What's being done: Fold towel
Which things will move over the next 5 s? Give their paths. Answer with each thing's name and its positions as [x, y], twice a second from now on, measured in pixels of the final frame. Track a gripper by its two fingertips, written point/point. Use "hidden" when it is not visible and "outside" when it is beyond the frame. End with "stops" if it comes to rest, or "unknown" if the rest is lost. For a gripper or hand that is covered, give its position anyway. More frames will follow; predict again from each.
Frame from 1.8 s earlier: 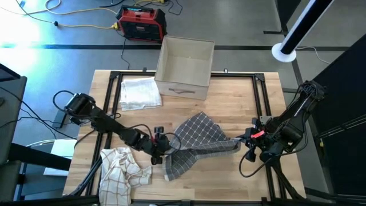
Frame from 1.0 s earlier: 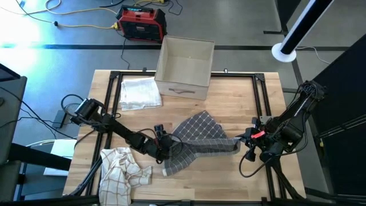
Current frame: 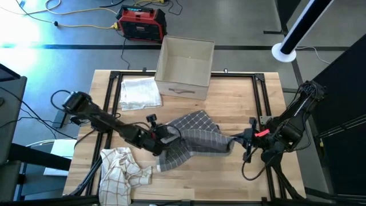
gray checkered towel: [192, 140] [187, 131] [183, 123] [183, 128] [181, 143] [154, 158] [161, 159] [164, 158] [164, 154] stops
left gripper: [173, 141]/[174, 140] [155, 117]/[155, 115] [137, 93]/[137, 91] [120, 100]/[121, 98] [108, 108]/[108, 105] [110, 103]/[110, 100] [128, 104]/[128, 101] [139, 102]/[139, 100] [141, 98]/[141, 96] stops
right gripper: [231, 138]/[230, 136] [231, 120]/[231, 117] [231, 102]/[231, 99] [248, 124]/[248, 121] [287, 147]/[286, 141] [301, 148]/[301, 135] [241, 143]/[240, 136] [196, 137]/[198, 131] [176, 129]/[184, 118] [175, 127]/[178, 122] [180, 130]/[181, 127]

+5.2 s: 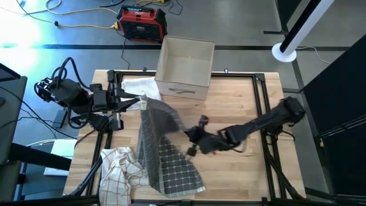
gray checkered towel: [165, 152] [184, 148] [203, 144] [215, 148] [213, 159] [208, 158] [205, 148] [203, 147] [201, 148] [199, 154] [198, 158]
left gripper: [141, 100]/[141, 97] [141, 109]/[141, 106] [142, 118]/[142, 115] [137, 127]/[138, 124] [132, 128]/[133, 125] [143, 117]/[143, 113] [163, 102]/[162, 99] [167, 101]/[167, 99] [167, 103]/[167, 101] [163, 122]/[164, 120] [164, 146]/[164, 144]
right gripper: [183, 132]/[184, 130] [221, 134]/[222, 131] [260, 135]/[259, 131] [293, 148]/[292, 144] [299, 163]/[299, 158] [279, 147]/[280, 142] [265, 117]/[266, 114] [258, 116]/[259, 114] [253, 123]/[253, 120] [245, 147]/[245, 144] [239, 164]/[239, 162]

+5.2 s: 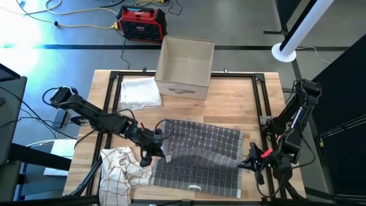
left gripper: [166, 154]/[166, 152] [166, 156]/[167, 153] [169, 168]/[169, 165] [166, 174]/[167, 172] [168, 164]/[169, 159] [169, 154]/[170, 146] [169, 148]/[169, 141] [166, 144]/[167, 141] [162, 155]/[164, 150] [158, 169]/[160, 162] [158, 158]/[160, 151]
right gripper: [238, 167]/[238, 164] [245, 161]/[245, 158] [245, 174]/[245, 172] [245, 182]/[245, 180] [242, 172]/[241, 166] [238, 162]/[237, 153] [237, 153]/[235, 145] [237, 145]/[236, 141] [232, 147]/[231, 142] [226, 152]/[224, 143] [225, 145]/[223, 136]

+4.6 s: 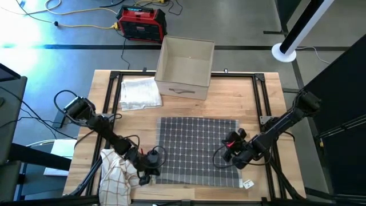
gray checkered towel: [198, 152] [199, 152] [199, 151] [200, 151] [200, 151] [200, 151] [200, 151] [203, 147] [203, 146] [199, 144] [197, 135]
left gripper: [157, 172]/[160, 165] [159, 154]/[161, 147] [161, 137]/[162, 129] [162, 119]/[164, 114] [162, 112]/[168, 108] [164, 117]/[171, 111] [164, 117]/[171, 112] [167, 117]/[169, 116] [169, 117]/[170, 116] [170, 115]/[171, 114] [171, 107]/[172, 106]
right gripper: [225, 153]/[222, 144] [226, 143]/[223, 135] [227, 133]/[224, 126] [229, 122]/[225, 115] [230, 114]/[225, 109] [229, 117]/[223, 111] [227, 120]/[221, 116] [225, 119]/[224, 117] [225, 118]/[223, 117] [224, 117]/[222, 116] [225, 110]/[223, 108]

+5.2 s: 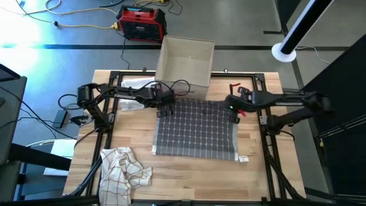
gray checkered towel: [196, 130] [197, 140] [198, 151] [199, 156] [200, 157] [201, 159] [202, 161] [201, 161] [203, 162] [205, 162] [207, 162]
left gripper: [171, 103]/[173, 102] [168, 120]/[170, 118] [166, 132]/[167, 131] [166, 138]/[168, 137] [168, 144]/[169, 142] [166, 152]/[168, 151] [165, 161]/[166, 160] [166, 157]/[171, 152] [167, 155]/[170, 149] [168, 153]/[170, 146] [168, 151]/[169, 143]
right gripper: [226, 106]/[225, 104] [229, 127]/[228, 125] [229, 146]/[228, 144] [231, 154]/[230, 152] [233, 157]/[232, 155] [234, 164]/[233, 163] [235, 172]/[234, 170] [230, 166]/[229, 157] [233, 167]/[231, 158] [235, 169]/[234, 159] [237, 171]/[236, 160]

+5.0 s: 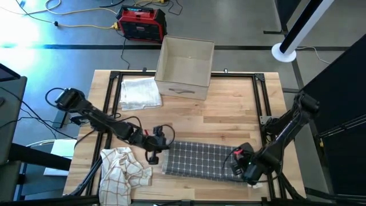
gray checkered towel: [207, 162] [208, 162] [208, 162] [215, 158] [212, 158] [199, 156] [196, 153] [196, 153] [196, 153] [194, 157] [194, 158]
left gripper: [168, 151]/[169, 143] [165, 158]/[167, 150] [162, 165]/[165, 157] [174, 162]/[175, 160] [177, 161]/[177, 159] [178, 159]/[178, 157] [175, 159]/[176, 156] [168, 158]/[171, 150] [176, 153]/[177, 145] [178, 153]/[179, 149] [184, 147]/[186, 141]
right gripper: [237, 171]/[236, 160] [237, 168]/[237, 158] [238, 166]/[238, 156] [242, 158]/[242, 156] [222, 154]/[222, 152] [187, 154]/[187, 152] [182, 151]/[183, 147] [193, 153]/[198, 143] [206, 160]/[210, 152] [203, 167]/[207, 159] [203, 175]/[207, 167]

